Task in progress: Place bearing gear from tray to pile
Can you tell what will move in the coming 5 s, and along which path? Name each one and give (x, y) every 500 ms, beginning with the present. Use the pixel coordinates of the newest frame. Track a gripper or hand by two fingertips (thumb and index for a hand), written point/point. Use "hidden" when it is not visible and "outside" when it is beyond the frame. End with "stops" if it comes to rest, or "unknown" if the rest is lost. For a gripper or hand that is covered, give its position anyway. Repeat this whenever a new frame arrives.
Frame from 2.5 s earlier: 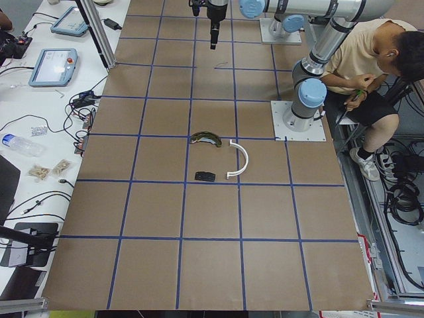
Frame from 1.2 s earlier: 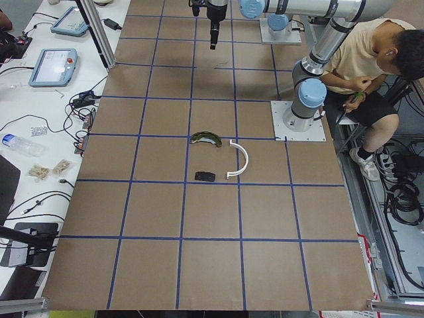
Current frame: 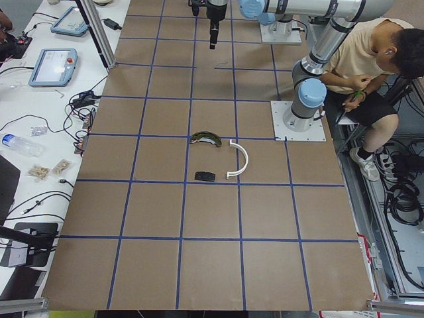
small black bearing gear: hidden hidden hidden hidden hidden hidden hidden (201, 60) (202, 64) (204, 68) (205, 72)
robot's right gripper: outside outside outside outside outside (190, 2)/outside (194, 32)/(193, 29) (202, 60)/(202, 57) (205, 69)/(205, 66) (192, 47)/(192, 40) (188, 10)/(189, 2)

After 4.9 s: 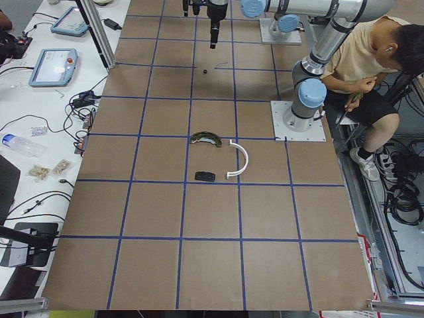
small black bearing gear: (205, 72) (205, 72) (205, 72) (205, 72) (205, 72) (205, 71) (204, 70) (204, 68) (205, 65) (206, 61) (211, 76)
hand on the left: (374, 80)/(376, 78) (373, 81)/(376, 79) (372, 80)/(374, 79) (368, 76)/(371, 77) (367, 76)/(370, 77) (369, 77)/(372, 78) (371, 71)/(375, 73) (374, 65)/(377, 67) (375, 62)/(379, 65) (376, 60)/(379, 64) (379, 63)/(382, 68)
robot's left gripper: (212, 49)/(213, 36) (213, 51)/(213, 39) (217, 63)/(216, 51) (210, 69)/(209, 58) (206, 74)/(206, 63) (204, 75)/(205, 64) (205, 75)/(206, 68) (205, 72)/(206, 69) (202, 60)/(203, 58) (206, 59)/(206, 57) (212, 73)/(212, 70)
robot's right gripper: (187, 16)/(188, 8) outside outside outside outside outside outside outside outside outside (198, 13)/(197, 11)

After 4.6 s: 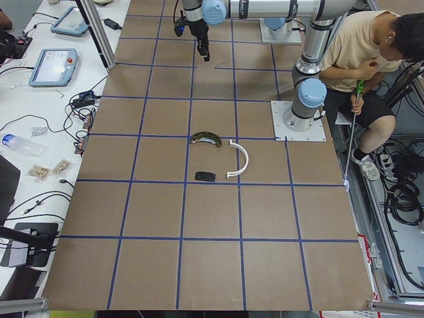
small black bearing gear: (207, 60) (213, 82) (214, 106) (208, 131) (207, 148) (208, 156) (209, 158) stops
hand on the left: (376, 59)/(379, 64) (380, 65)/(383, 70) (384, 69)/(387, 74) (385, 72)/(388, 75) (385, 74)/(388, 77) (383, 73)/(387, 76) (382, 70)/(386, 73) (380, 66)/(385, 70) (376, 64)/(384, 67) (372, 61)/(382, 64) (372, 62)/(381, 64)
hand on the right: (352, 103)/(353, 111) (352, 103)/(354, 112) (351, 104)/(353, 112) (349, 105)/(352, 111) (348, 105)/(351, 111) (346, 105)/(350, 111) (344, 106)/(347, 111) (342, 106)/(345, 112) (344, 108)/(346, 114) stops
robot's left gripper: (207, 62)/(208, 59) (214, 80)/(214, 76) (217, 109)/(217, 105) (208, 135)/(208, 131) (208, 150)/(209, 146) (209, 157)/(210, 153) (209, 161)/(210, 148) (201, 139)/(202, 124) (203, 99)/(201, 87) (206, 83)/(204, 71) (209, 82)/(207, 71)
robot's right gripper: outside (199, 21)/(199, 19) (208, 55)/(207, 53) (214, 76)/(214, 73) (201, 62)/(200, 54) (192, 14)/(193, 6) outside outside outside outside outside

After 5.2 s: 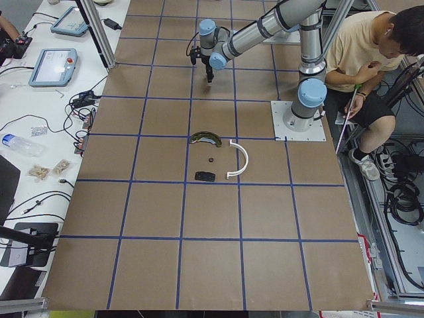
small black bearing gear: (212, 76) hidden hidden (212, 77) (207, 87) (202, 97) (202, 111) (204, 128) (207, 144) (208, 152) (208, 152)
hand on the left: (372, 63)/(381, 64) (374, 61)/(382, 64) (373, 69)/(378, 74) (372, 79)/(374, 85) (372, 82)/(376, 88) (373, 86)/(378, 91) (372, 89)/(377, 94) (369, 93)/(374, 98) (366, 96)/(370, 101) (363, 98)/(367, 103) (360, 98)/(364, 104)
hand on the right: (346, 109)/(346, 117) (345, 110)/(346, 117) (342, 109)/(343, 115) (339, 108)/(339, 113) (349, 98)/(351, 102) (359, 87)/(363, 91) (362, 85)/(367, 88) (359, 88)/(365, 92) (357, 92)/(363, 95) (356, 93)/(361, 97) (355, 92)/(360, 97)
robot's left gripper: (210, 83)/(208, 72) (212, 84)/(210, 74) (213, 83)/(212, 75) (212, 80)/(212, 77) (208, 79)/(208, 76) (204, 93)/(205, 89) (203, 121)/(204, 117) (205, 142)/(206, 138) (206, 148)/(206, 143) (205, 153)/(207, 139) (200, 128)/(200, 112)

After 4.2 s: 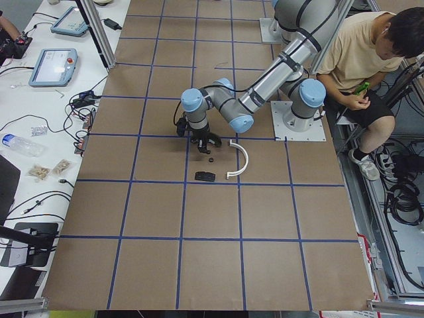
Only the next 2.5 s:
robot's left gripper: (206, 151)/(207, 142) (203, 146)/(205, 130) (198, 108)/(197, 94) (197, 66)/(197, 53) (208, 53)/(208, 40) (208, 48)/(208, 35)

